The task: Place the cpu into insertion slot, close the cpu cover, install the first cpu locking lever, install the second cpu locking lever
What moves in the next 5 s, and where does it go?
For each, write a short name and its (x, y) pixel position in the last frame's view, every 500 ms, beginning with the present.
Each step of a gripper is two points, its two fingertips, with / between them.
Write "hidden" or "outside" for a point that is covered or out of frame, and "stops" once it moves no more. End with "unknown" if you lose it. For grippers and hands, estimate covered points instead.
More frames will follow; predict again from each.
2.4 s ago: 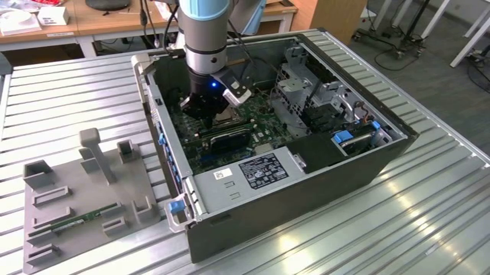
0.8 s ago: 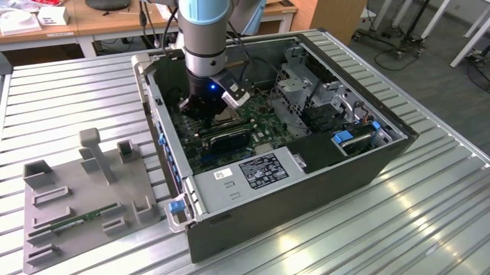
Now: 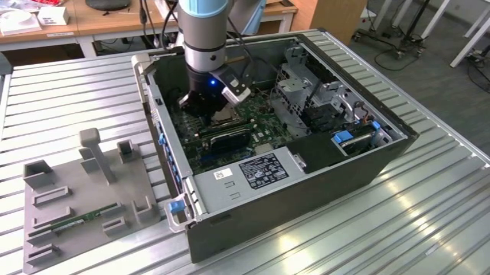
black robot gripper: (207, 127)/(210, 126) (207, 123)/(210, 122) (207, 121)/(210, 120) (207, 120)/(210, 119) (211, 119)/(214, 119) (214, 118)/(217, 118) (216, 117)/(219, 116) (218, 116)/(221, 115) (221, 115)/(224, 114) stops

